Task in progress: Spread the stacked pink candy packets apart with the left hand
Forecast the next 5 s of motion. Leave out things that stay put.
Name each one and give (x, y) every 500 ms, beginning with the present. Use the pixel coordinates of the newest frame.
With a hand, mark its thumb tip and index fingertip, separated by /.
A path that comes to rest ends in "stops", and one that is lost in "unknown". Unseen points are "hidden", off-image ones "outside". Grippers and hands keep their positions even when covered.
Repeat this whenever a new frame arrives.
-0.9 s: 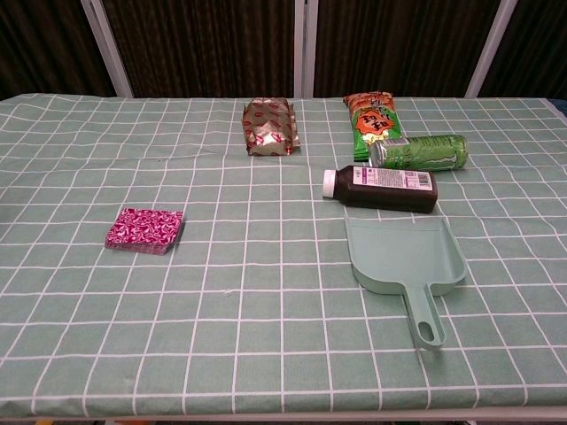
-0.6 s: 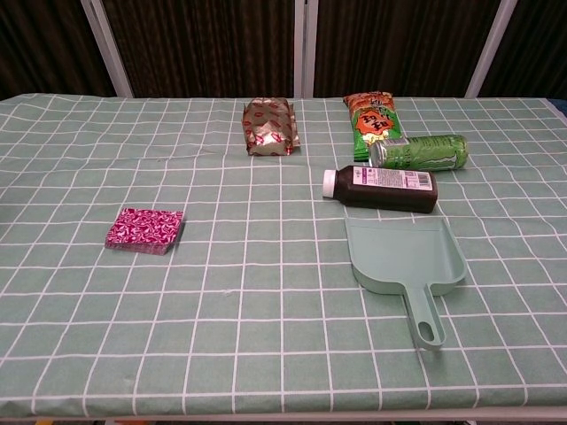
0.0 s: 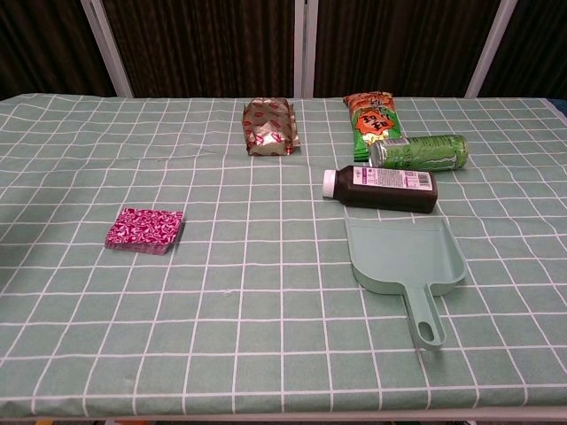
pink patterned candy packet: (145, 226) (145, 226) (145, 226) (145, 226) (145, 226) (146, 226) (147, 225) (147, 220) (130, 192) (107, 177) (101, 181)
five-fingered robot hand: outside (56, 229)/(100, 140) (130, 243)/(163, 175) (136, 253)/(159, 198) (137, 252)/(151, 208) (142, 248)/(152, 210) (144, 245)/(152, 210) (143, 241)/(152, 206) (127, 212)/(133, 178) (100, 182)/(108, 135) (106, 208)/(127, 150)

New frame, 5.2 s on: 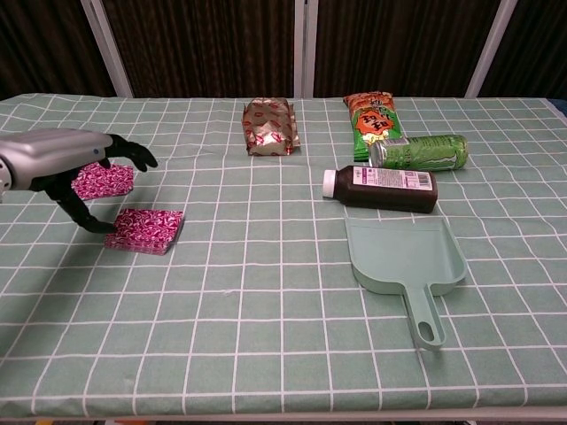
pink patterned candy packet: (145, 228) (145, 228) (145, 228) (145, 228) (145, 228) (145, 228) (148, 223) (160, 194) (194, 163) (208, 180) (208, 180)
five-fingered robot hand: (116, 229)/(144, 170) (125, 243)/(150, 193) (133, 248)/(154, 203) (136, 248)/(154, 207) (138, 248)/(152, 210) (139, 247)/(148, 213) (142, 240)/(150, 206) (157, 213)/(162, 179) (183, 173)/(188, 134) (134, 168)/(150, 91) (35, 175)/(51, 82)

